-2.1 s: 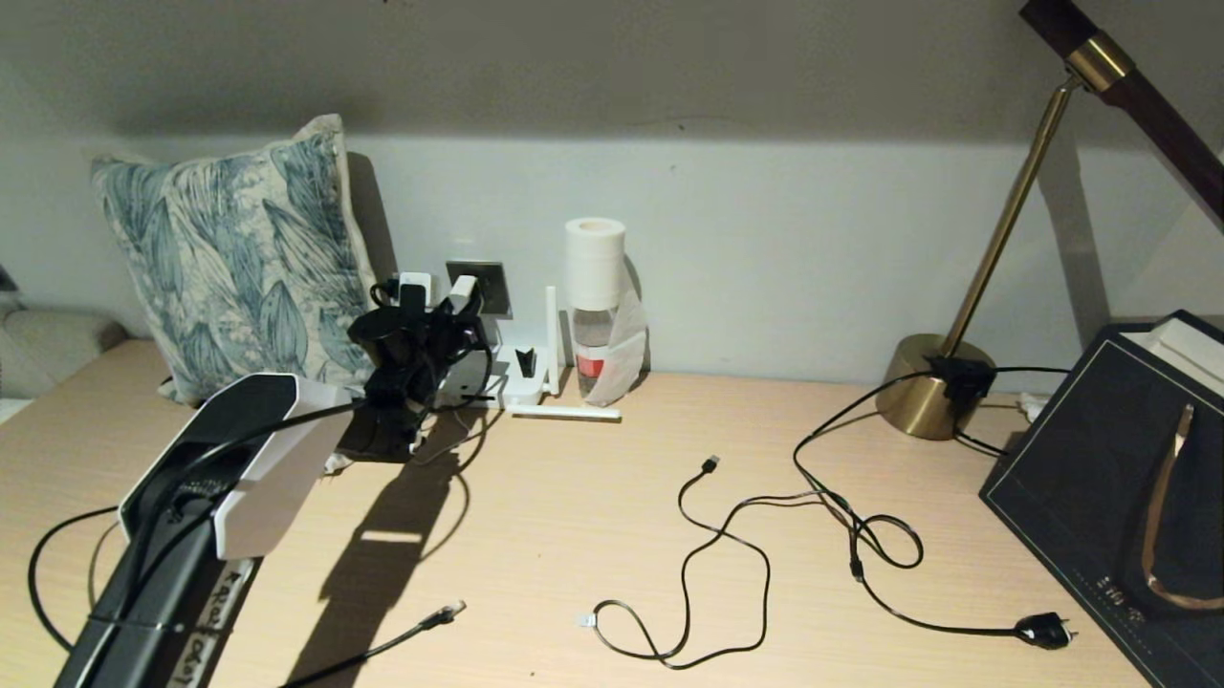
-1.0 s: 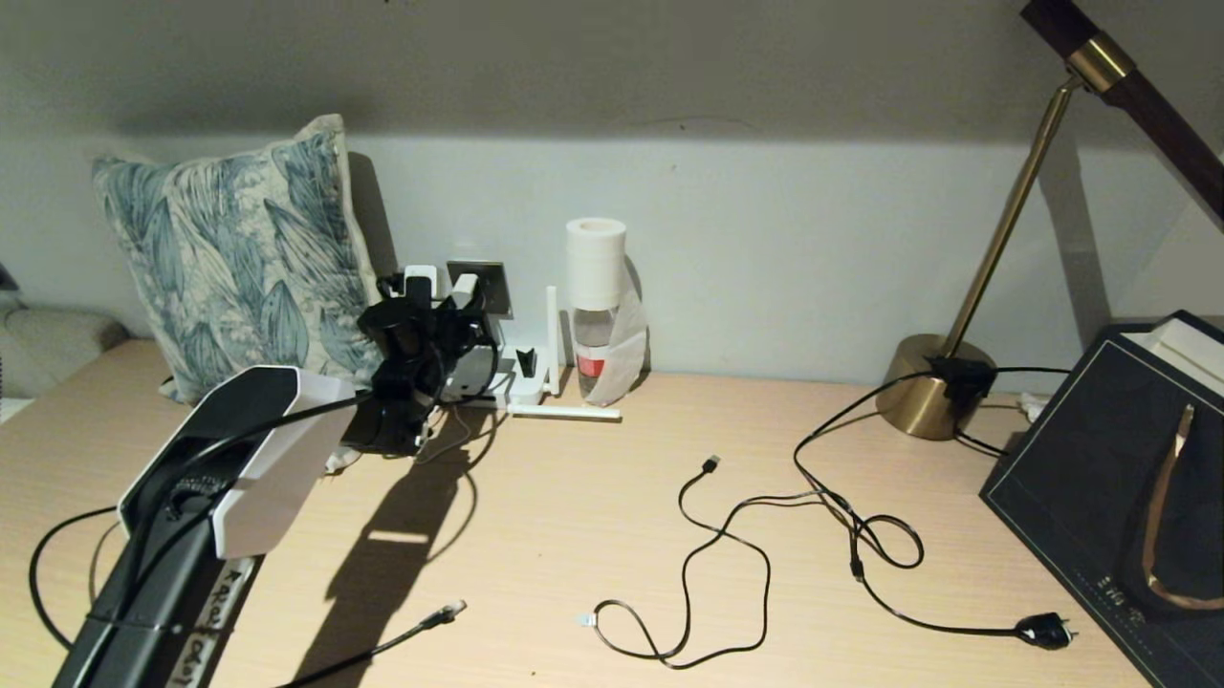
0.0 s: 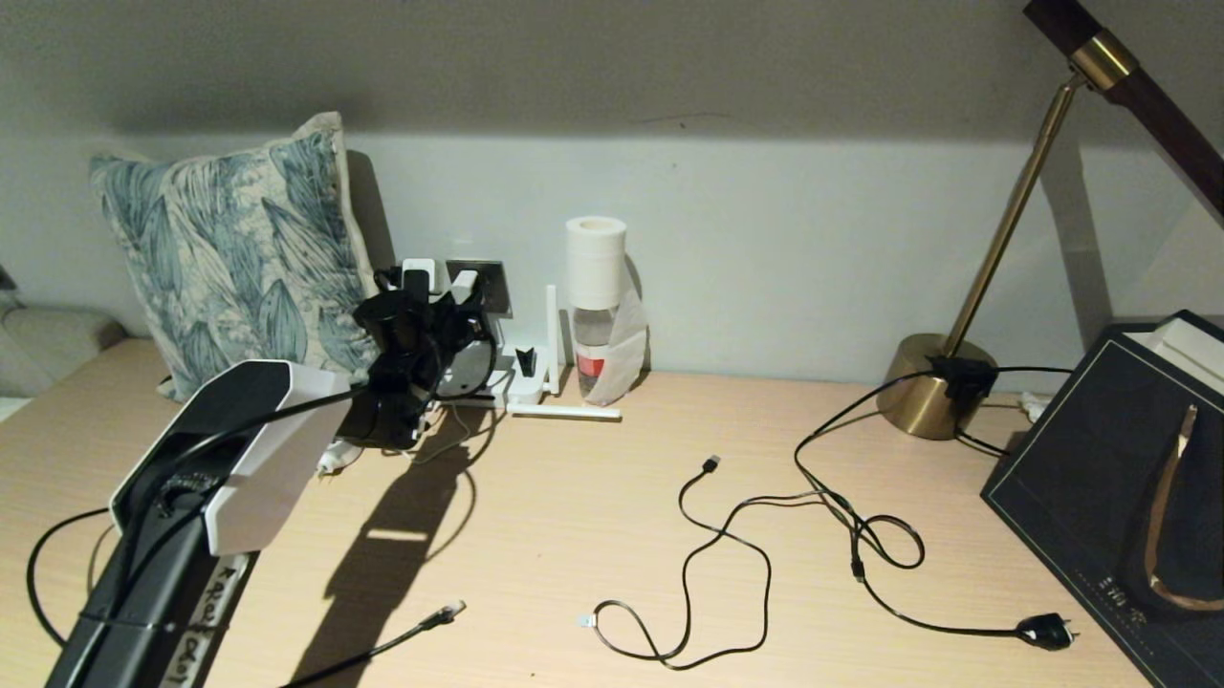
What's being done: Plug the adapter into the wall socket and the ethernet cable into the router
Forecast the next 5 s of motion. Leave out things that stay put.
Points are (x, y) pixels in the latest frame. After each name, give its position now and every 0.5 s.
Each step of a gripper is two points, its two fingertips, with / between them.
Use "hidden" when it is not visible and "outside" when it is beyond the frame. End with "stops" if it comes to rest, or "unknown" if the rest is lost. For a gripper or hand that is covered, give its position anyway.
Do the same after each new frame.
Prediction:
black robot gripper: (447, 296)/(484, 287) (446, 296)/(482, 287) (445, 295)/(481, 287) (444, 294)/(480, 286) (444, 294)/(480, 285) (444, 292)/(480, 285) (444, 292)/(480, 285) (444, 292)/(480, 285) (444, 292)/(480, 285) (442, 287)/(482, 283) (438, 272)/(487, 276)

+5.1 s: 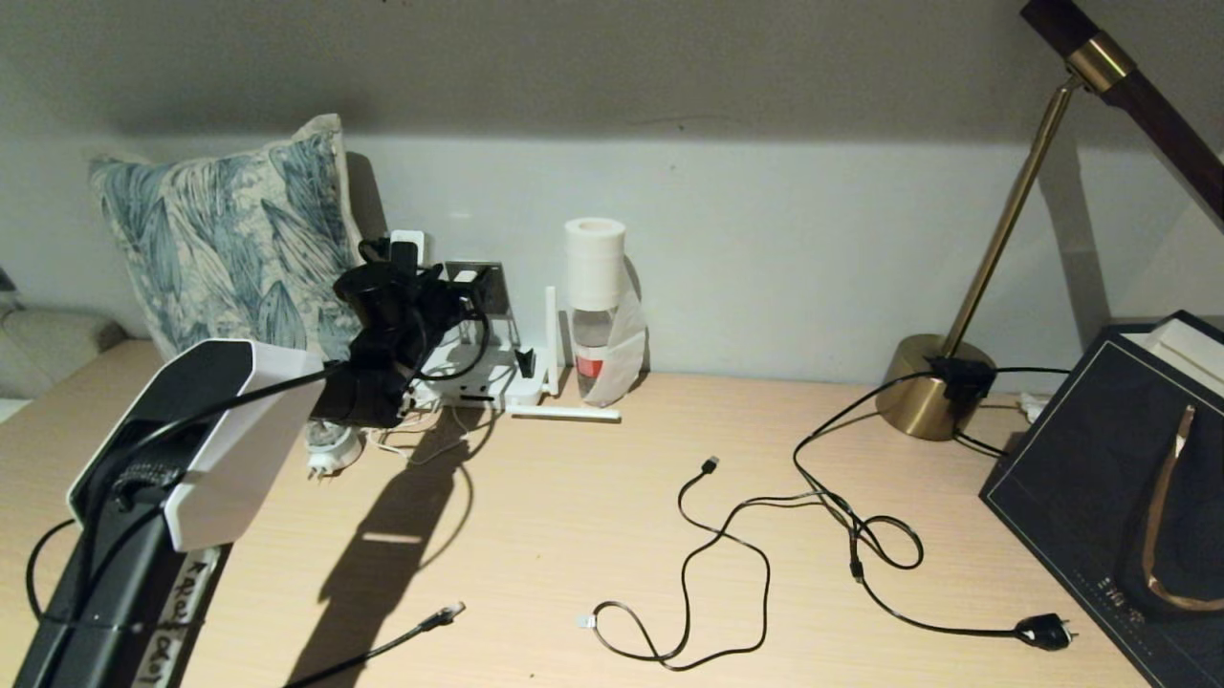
black ethernet cable: (210, 592) (210, 592) (210, 592) (210, 592) (210, 592) (210, 592) (210, 592) (210, 592) (210, 592) (205, 585) (225, 532)
black robot gripper: (438, 269)/(488, 275) (417, 270)/(483, 279) (396, 271)/(478, 283) (385, 458)/(426, 546) (386, 582)/(383, 656) (430, 580)/(423, 644) (444, 591)/(440, 646) (447, 592)/(442, 648) (438, 606)/(438, 634) (438, 611)/(438, 622) (450, 503)/(450, 514)

